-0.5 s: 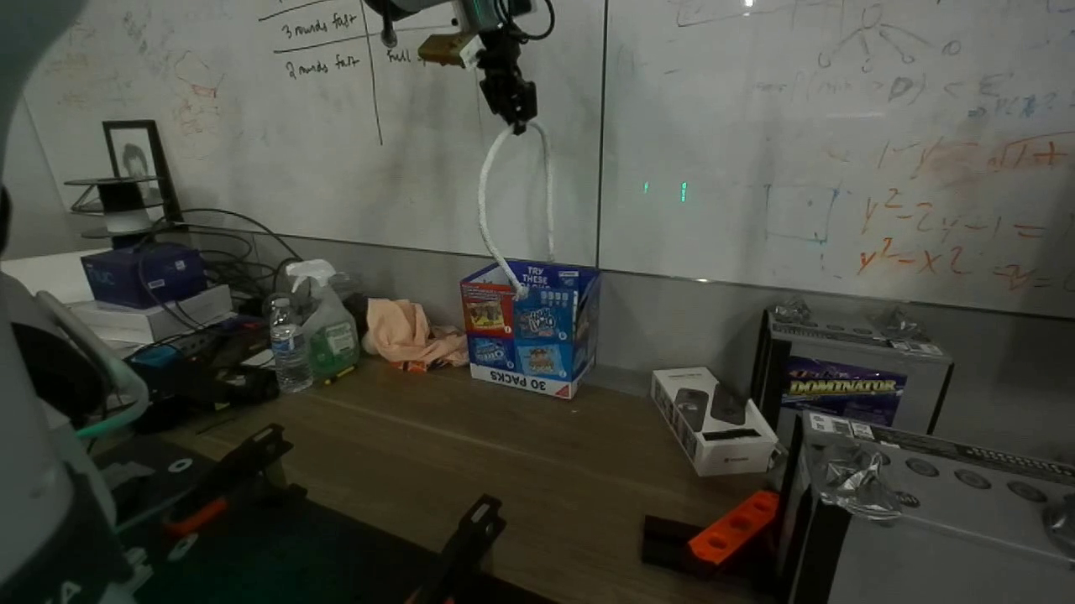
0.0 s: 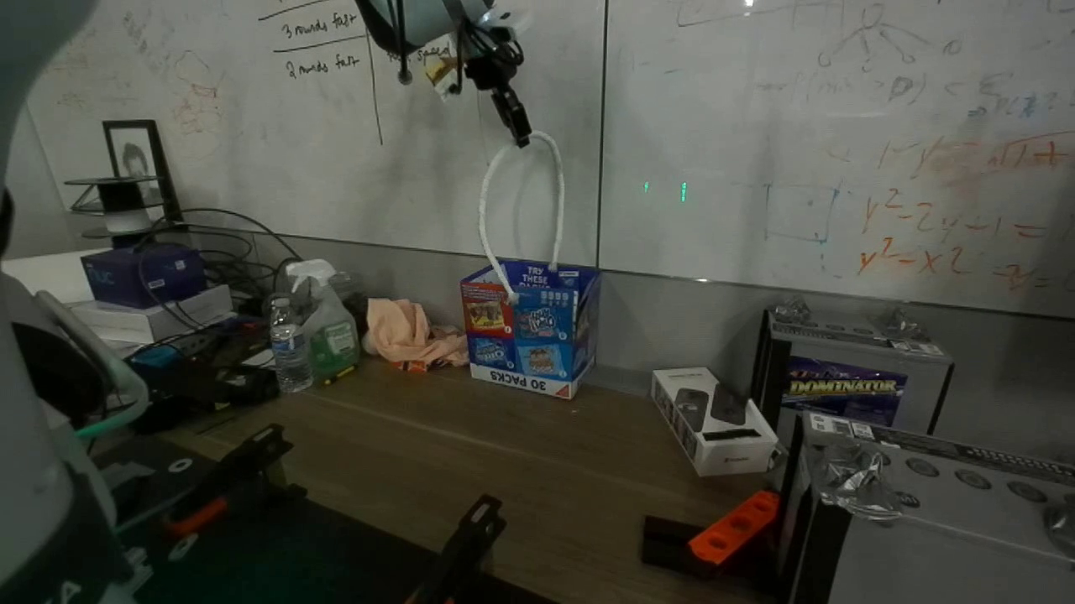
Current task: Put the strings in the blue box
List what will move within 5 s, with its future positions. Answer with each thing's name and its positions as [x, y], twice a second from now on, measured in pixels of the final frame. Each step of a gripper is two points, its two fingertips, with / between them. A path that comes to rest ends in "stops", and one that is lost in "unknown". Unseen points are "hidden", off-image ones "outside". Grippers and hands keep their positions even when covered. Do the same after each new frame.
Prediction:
white rope: [521, 215] [529, 210] [537, 205] [535, 227] [529, 269] [527, 294] hidden hidden hidden hidden hidden
gripper: [527, 148]/[525, 147] [532, 136]/[532, 134] [543, 124]/[542, 122] [544, 170]/[544, 168] [523, 210]/[523, 208] [527, 220]/[524, 212] [573, 210]/[547, 206] [615, 180]/[566, 186] [620, 148]/[551, 158] [577, 138]/[494, 144] [523, 150]/[437, 152]

